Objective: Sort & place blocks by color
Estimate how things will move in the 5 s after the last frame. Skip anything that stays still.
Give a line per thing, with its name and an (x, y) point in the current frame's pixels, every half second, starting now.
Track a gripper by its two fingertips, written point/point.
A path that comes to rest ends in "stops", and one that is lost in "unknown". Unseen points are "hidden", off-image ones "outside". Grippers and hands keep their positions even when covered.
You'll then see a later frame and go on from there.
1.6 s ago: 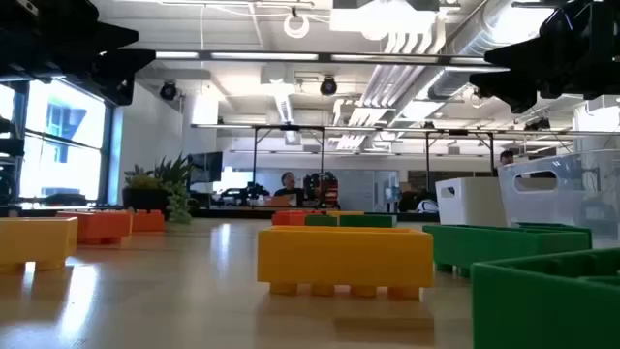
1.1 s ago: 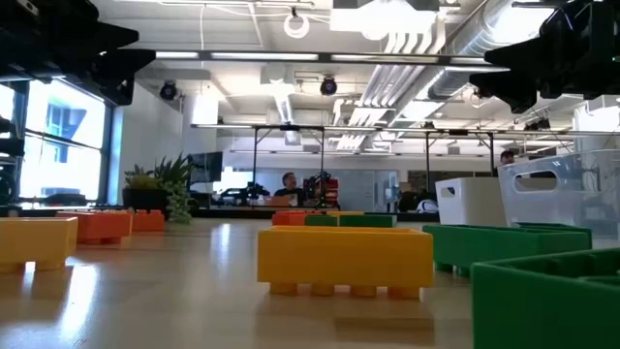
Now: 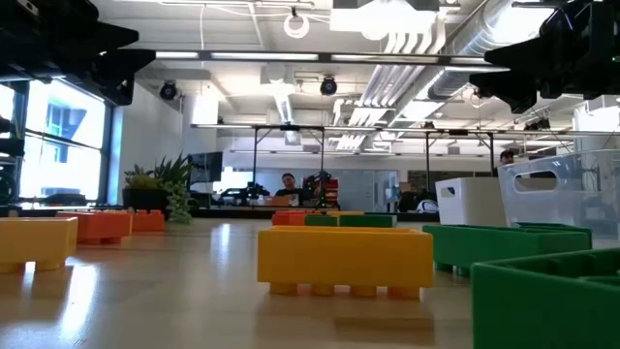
robot's right gripper: (483, 59)/(469, 79) (483, 59)/(469, 79) (483, 59)/(469, 79) (483, 59)/(469, 79) (483, 59)/(469, 79) (483, 59)/(469, 79) (483, 59)/(469, 79) (483, 59)/(469, 79) (480, 36)/(471, 64) (488, 12)/(478, 44) outside/(484, 33)

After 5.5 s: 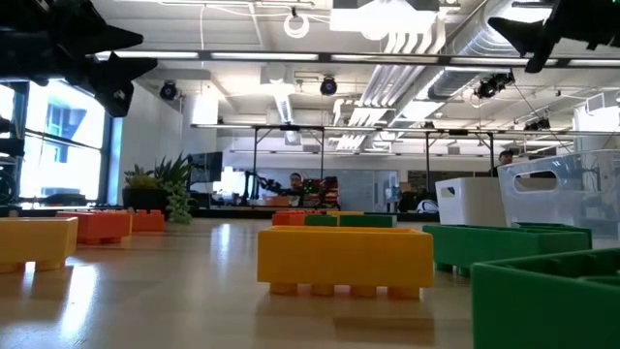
green toy block: (367, 225) (367, 225) (367, 225) (367, 225) (367, 225) (367, 225) (367, 225) (368, 222) (380, 184) (417, 135) (468, 137)
robot's left gripper: (157, 61)/(145, 41) (157, 65)/(145, 45) (156, 78)/(145, 59) (157, 80)/(146, 62) (157, 81)/(146, 62) (157, 81)/(146, 62) (159, 84)/(151, 67) (160, 85)/(152, 68) (162, 87)/(155, 71) stops
robot's right gripper: outside/(486, 19) outside/(445, 29) (398, 28)/(407, 55) (364, 71)/(375, 91) (358, 139)/(369, 149) (363, 196)/(374, 200) (366, 227)/(377, 228) (370, 231)/(376, 232) (372, 189)/(379, 192) (417, 128)/(425, 129) (472, 148)/(482, 145)

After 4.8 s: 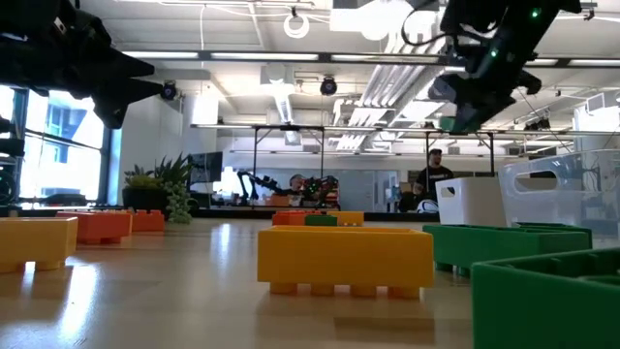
green toy block: (459, 125) (484, 162) hidden hidden hidden hidden hidden hidden hidden hidden hidden
robot's left gripper: (162, 88)/(156, 72) (163, 88)/(156, 72) (163, 87)/(156, 73) (163, 88)/(157, 74) (166, 81)/(158, 63) (168, 47)/(154, 28) (182, 50)/(166, 32) (169, 91)/(134, 76) (137, 149)/(89, 138) (123, 197)/(73, 194) (113, 231)/(63, 234)
robot's right gripper: (459, 132)/(469, 130) (481, 169)/(492, 166) (487, 175)/(499, 172) (475, 175)/(498, 170) (471, 175)/(494, 170) (443, 160)/(465, 162) (407, 118)/(426, 128) stops

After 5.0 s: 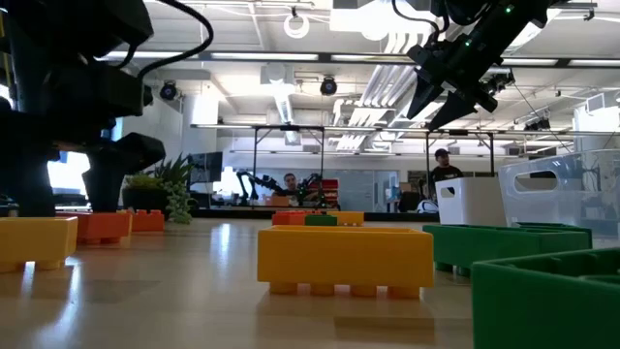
red toy block: (94, 227) (113, 217) (155, 176) (225, 97) (257, 64) (276, 26) (279, 2) hidden hidden hidden hidden
robot's left gripper: (113, 231)/(63, 234) (113, 237)/(89, 239) (172, 187)/(158, 186) (242, 114)/(234, 104) (266, 90)/(260, 75) (285, 48)/(281, 25) (297, 8)/outside outside outside stops
robot's right gripper: (408, 119)/(427, 129) (404, 115)/(422, 128) (380, 71)/(391, 95) (382, 63)/(387, 94) (353, 8)/(347, 40) outside outside outside outside outside outside

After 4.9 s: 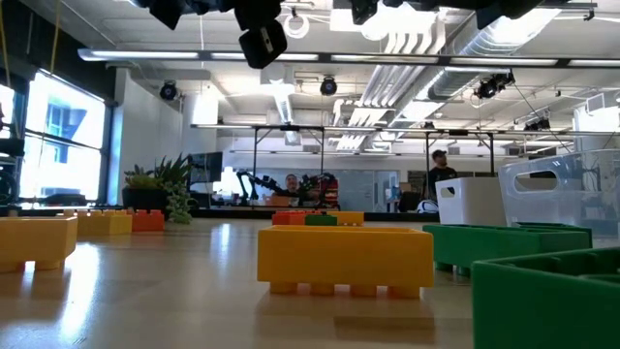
red toy block: hidden (294, 1) (296, 6) (318, 34) (340, 61) (362, 89) (438, 79) (513, 88) (555, 107) (581, 125) (594, 152)
robot's left gripper: outside outside (318, 21)/outside (316, 45)/(312, 14) (313, 64)/(312, 41) (300, 93)/(307, 80) (293, 101)/(300, 94) (293, 100)/(300, 95) (291, 104)/(298, 98) (278, 123)/(285, 117) (257, 143)/(266, 136)
robot's right gripper: outside outside outside/(312, 2) (321, 41)/(320, 49) (339, 98)/(341, 101) (366, 78)/(370, 84) (444, 74)/(448, 82) (511, 64)/(516, 70) (547, 101)/(550, 104) (577, 116)/(580, 118) (595, 133)/(599, 134)

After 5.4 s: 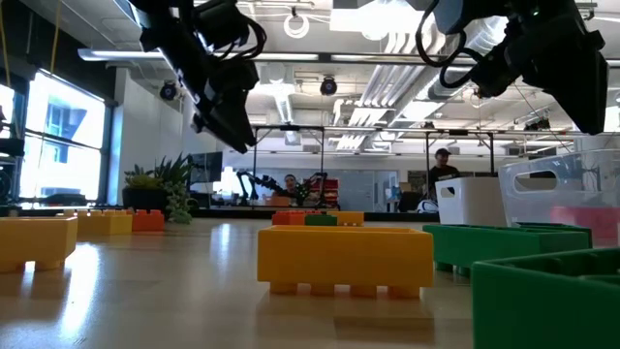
robot's left gripper: (246, 151)/(253, 145) (228, 143)/(235, 136) (206, 115)/(210, 106) (189, 118)/(190, 109) (174, 107)/(172, 95) (136, 120)/(119, 111) (100, 165)/(76, 163) (91, 187)/(64, 190) (96, 211)/(70, 218) (97, 226)/(71, 236) (91, 227)/(77, 232)
robot's right gripper: (594, 134)/(601, 134) (594, 132)/(605, 133) (577, 123)/(591, 125) (488, 75)/(502, 84) (472, 64)/(475, 76) (428, 52)/(434, 67) (405, 49)/(415, 65) stops

